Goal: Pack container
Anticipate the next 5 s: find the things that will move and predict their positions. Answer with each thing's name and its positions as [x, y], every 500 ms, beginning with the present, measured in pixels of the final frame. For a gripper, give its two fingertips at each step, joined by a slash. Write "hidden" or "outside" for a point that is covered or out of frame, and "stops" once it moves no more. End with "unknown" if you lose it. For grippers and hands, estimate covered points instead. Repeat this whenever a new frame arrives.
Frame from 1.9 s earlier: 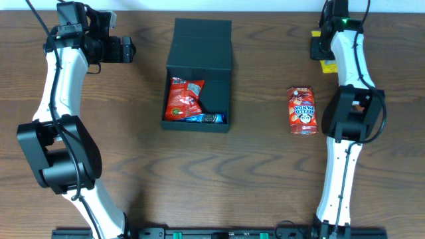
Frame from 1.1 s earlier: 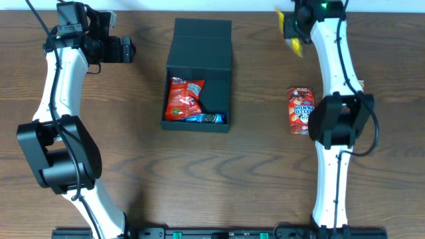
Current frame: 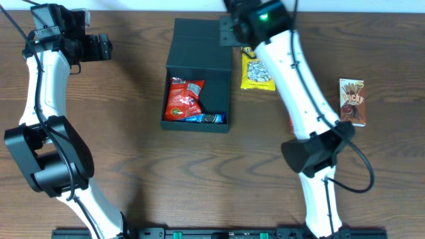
yellow candy bag: [258, 66] [258, 66] [256, 67] [251, 66] [248, 57] [252, 30] [209, 57] [191, 86] [184, 93] stops
robot's right gripper: [232, 33]/[245, 34] [262, 56]/[275, 59] [259, 59]/[272, 64] [262, 63]/[262, 63] [258, 51]/[258, 51] [264, 9]/[264, 9] [199, 54]/[199, 54] [193, 75]/[193, 75] [193, 83]/[193, 83] [190, 81]/[193, 84] [186, 81]/[197, 90]

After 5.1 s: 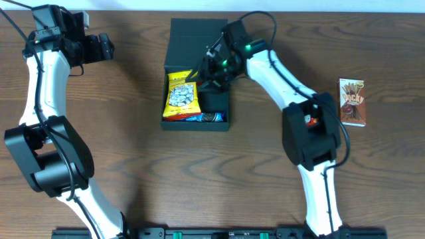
robot's right gripper: [188, 80]/[199, 89] [204, 73]/[204, 73] [199, 99]/[199, 99] [205, 93]/[205, 93] [189, 92]/[189, 92] [190, 102]/[190, 102] [188, 100]/[188, 100] [229, 44]/[235, 41] [326, 69]/[356, 66] [312, 85]/[343, 84] [351, 87]/[385, 92]

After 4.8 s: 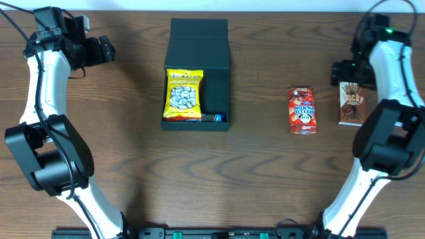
brown Pocky box: [352, 102] [351, 102] [351, 102] [345, 96] [311, 50] [223, 65] [212, 91] [214, 96] stops
robot's left gripper: [87, 58]/[114, 51] [85, 59]/[113, 51] [85, 58]/[112, 50] [85, 57]/[112, 49] [84, 57]/[112, 49] [71, 55]/[100, 47] [54, 54]/[82, 43] stops
robot's right gripper: [337, 84]/[370, 88] [341, 88]/[372, 94] [334, 100]/[360, 105] [333, 98]/[349, 102] [293, 42]/[310, 43] [209, 62]/[224, 64] [204, 91]/[218, 93] [212, 83]/[229, 86] [217, 97]/[217, 97] [217, 104]/[217, 104] [217, 103]/[217, 103]

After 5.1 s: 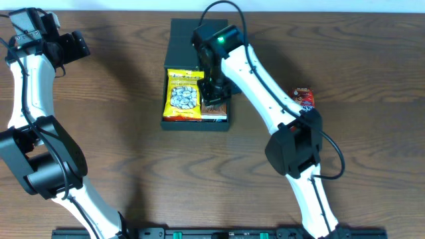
yellow candy bag: [184, 94] [183, 92] [181, 89] [181, 87] [181, 87] [181, 87] [182, 87] [182, 85] stops
brown Pocky box: [214, 97] [213, 92] [212, 87] [211, 84] [211, 84] [212, 84] [213, 83] [213, 83] [216, 80] [214, 75] [215, 71]
dark box with hinged lid: [197, 75] [196, 73] [194, 70] [193, 68] [193, 68] [193, 68] [194, 67] [195, 66] [198, 65] [193, 62] [196, 66]
robot's left gripper: [55, 55]/[84, 44] [55, 55]/[84, 45] [56, 56]/[84, 45] [68, 55]/[96, 45] [139, 67]/[157, 62] [154, 68]/[163, 64] [162, 70]/[164, 70] [165, 68]/[166, 68] [167, 68]/[168, 68] [164, 66]/[164, 66] [168, 67]/[168, 67]
robot's right gripper: [215, 106]/[215, 106] [211, 123]/[211, 123] [211, 111]/[211, 111] [211, 111]/[211, 111] [211, 111]/[211, 111] [211, 111]/[211, 111] [213, 111]/[213, 111] [213, 111]/[213, 111] [216, 107]/[216, 107] [215, 100]/[215, 100] [216, 79]/[216, 79]

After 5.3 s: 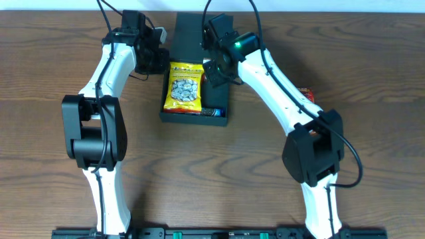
brown Pocky box: [216, 67] [214, 86] [212, 94] [211, 91] [211, 88] stops
dark box with hinged lid: [199, 70] [198, 69] [197, 69] [195, 68] [194, 68] stops
robot's right gripper: [217, 76]/[217, 76] [214, 61]/[214, 61] [215, 91]/[215, 91] [212, 113]/[212, 113] [213, 107]/[213, 107] [211, 104]/[211, 104] [208, 102]/[208, 102] [212, 86]/[212, 86] [215, 108]/[215, 108] [211, 108]/[211, 108] [241, 67]/[241, 67]

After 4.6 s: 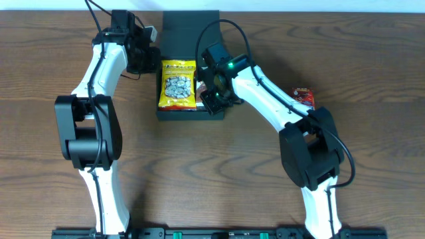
red Hello Panda box: [302, 110] [302, 110] [302, 110] [302, 110] [302, 110] [301, 110] [299, 105] [291, 79] [242, 58] [218, 72] [208, 82]
robot's left gripper: [160, 66]/[160, 66] [160, 66]/[161, 66] [160, 66]/[161, 66] [160, 66]/[161, 66] [160, 66]/[161, 66] [160, 66]/[161, 66] [160, 66]/[162, 66] [149, 45]/[174, 43] [104, 36]/[130, 31] [95, 38]/[121, 31] [95, 38]/[121, 31]
robot's right gripper: [212, 109]/[212, 109] [261, 69]/[267, 68] [283, 112]/[315, 112] [284, 114]/[315, 115] [288, 111]/[318, 114] [286, 111]/[314, 114] [288, 113]/[305, 116] [288, 74]/[304, 77] [221, 63]/[236, 64] [200, 79]/[215, 79] [195, 83]/[221, 83]

